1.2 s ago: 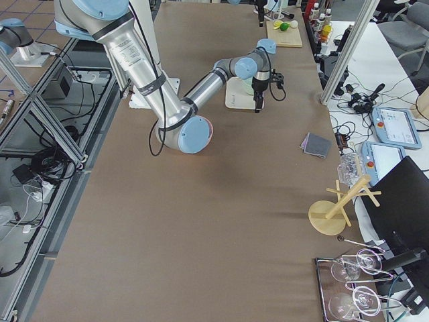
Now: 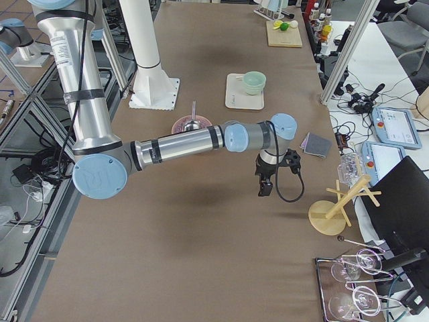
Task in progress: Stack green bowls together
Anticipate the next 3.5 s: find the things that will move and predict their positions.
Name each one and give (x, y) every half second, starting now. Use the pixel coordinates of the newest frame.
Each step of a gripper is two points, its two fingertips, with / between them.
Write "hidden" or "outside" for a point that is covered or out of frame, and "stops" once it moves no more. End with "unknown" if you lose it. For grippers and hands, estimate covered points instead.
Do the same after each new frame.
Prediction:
robot's left gripper: outside/(256, 0) outside/(252, 1) outside/(247, 2) stops
robot's right gripper: (258, 174)/(261, 193) (246, 197)/(248, 219) (241, 211)/(243, 234) (241, 214)/(243, 238) (248, 207)/(249, 232) stops

